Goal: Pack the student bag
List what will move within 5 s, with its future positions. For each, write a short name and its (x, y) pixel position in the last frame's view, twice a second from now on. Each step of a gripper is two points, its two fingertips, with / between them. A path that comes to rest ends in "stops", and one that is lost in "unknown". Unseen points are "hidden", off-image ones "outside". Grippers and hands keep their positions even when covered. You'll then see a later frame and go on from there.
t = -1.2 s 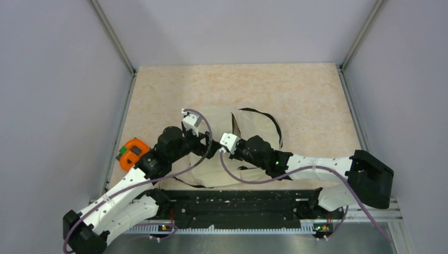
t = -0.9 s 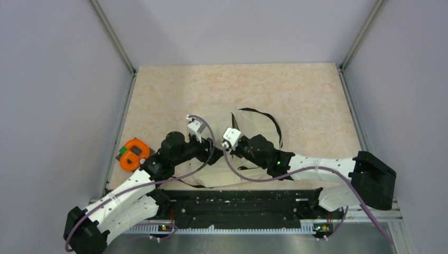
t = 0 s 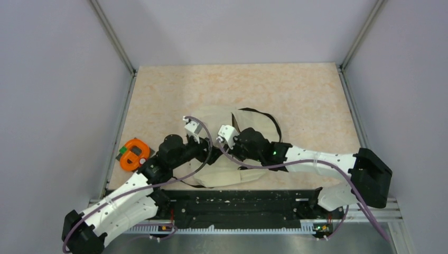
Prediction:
robot's left gripper: (213, 143)/(224, 150) (216, 150)/(228, 156) (222, 157)/(232, 165) (223, 155)/(231, 160) (224, 153)/(224, 153) (226, 143)/(226, 143) (228, 141)/(228, 141) (229, 136)/(229, 136) (230, 127)/(230, 127) (228, 112)/(228, 112) (226, 106)/(226, 106)
robot's right gripper: (229, 149)/(231, 145) (229, 154)/(233, 147) (234, 148)/(240, 140) (241, 146)/(248, 139) (246, 148)/(254, 141) (244, 159)/(251, 152) (231, 154)/(238, 149) (234, 148)/(234, 148) (236, 153)/(236, 152) (239, 155)/(239, 155) (241, 155)/(241, 155)

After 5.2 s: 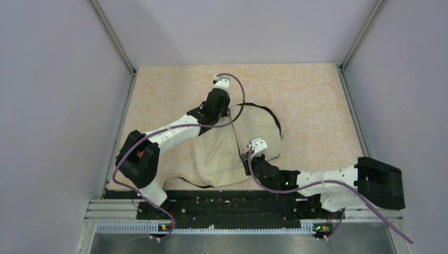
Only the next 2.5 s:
robot's left gripper: (222, 105)/(222, 105) (226, 102)/(226, 102) (227, 104)/(227, 104) (221, 97)/(230, 98) (196, 97)/(212, 95) (161, 115)/(180, 108)
robot's right gripper: (241, 155)/(241, 155) (241, 154)/(242, 154) (242, 153)/(243, 153) (239, 158)/(248, 152) (249, 129)/(267, 122) (299, 110)/(320, 114)

